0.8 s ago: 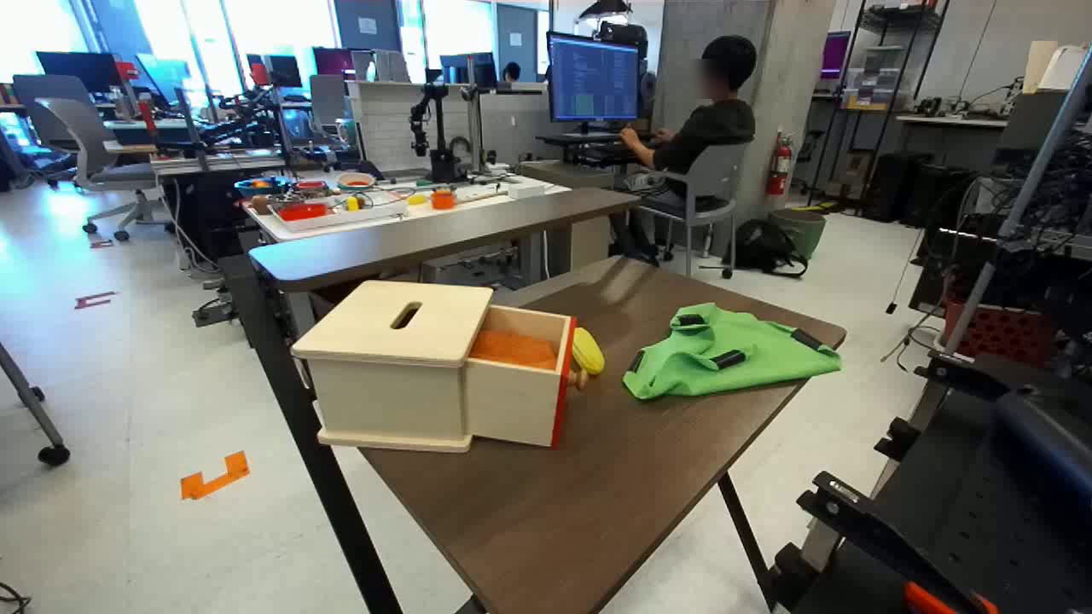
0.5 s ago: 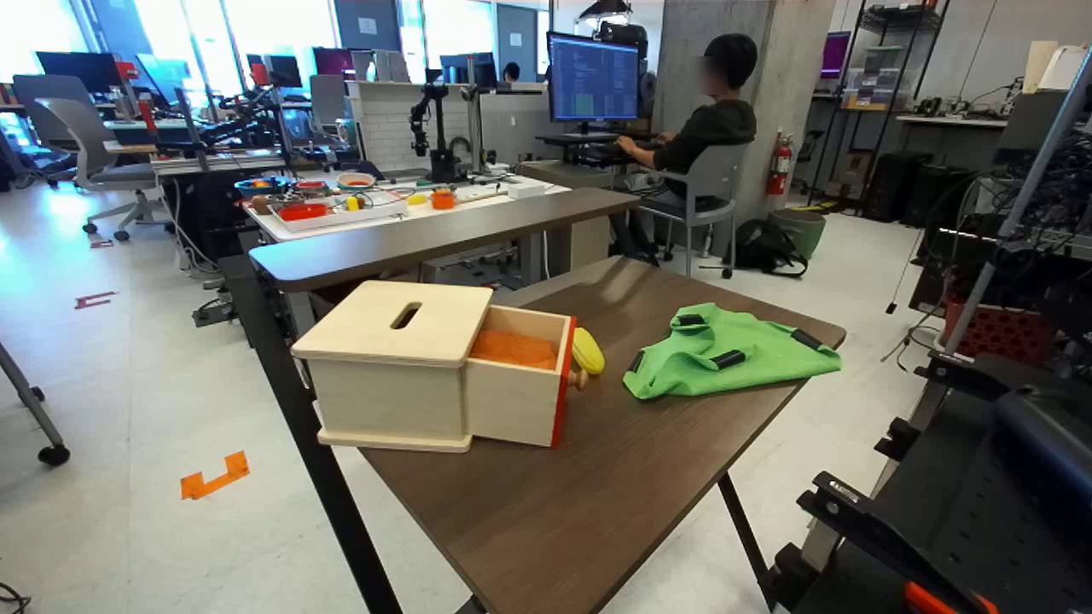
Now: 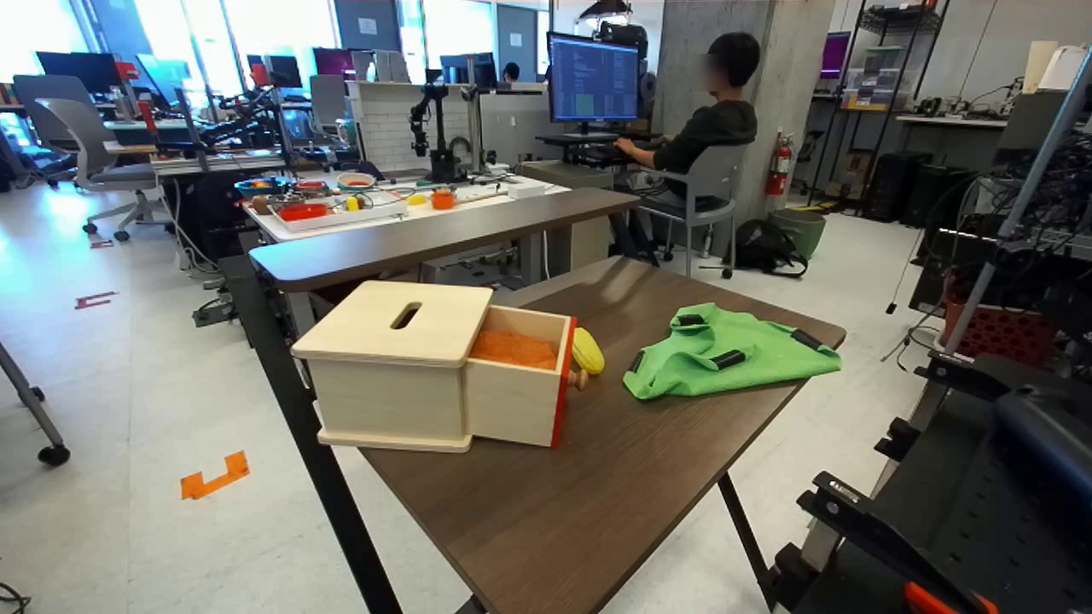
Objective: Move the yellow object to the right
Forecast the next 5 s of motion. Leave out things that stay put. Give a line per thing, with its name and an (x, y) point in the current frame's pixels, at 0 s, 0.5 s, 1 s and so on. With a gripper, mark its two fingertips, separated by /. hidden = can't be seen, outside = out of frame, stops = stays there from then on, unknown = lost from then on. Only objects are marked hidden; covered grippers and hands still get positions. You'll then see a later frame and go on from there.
yellow toy banana: (585, 350) (585, 350) (585, 350) (585, 350) (585, 350) (585, 350) (585, 350) (584, 332) (611, 274) (660, 260) (675, 283)
gripper: outside (819, 24)/outside (740, 226)/(659, 225) (689, 269)/(617, 271) (650, 300)/(583, 303) (627, 330)/(560, 335) (616, 352)/(565, 356) (596, 345)/(574, 346) (608, 270)/(595, 270) (670, 261)/(659, 260) (686, 297)/(675, 296)

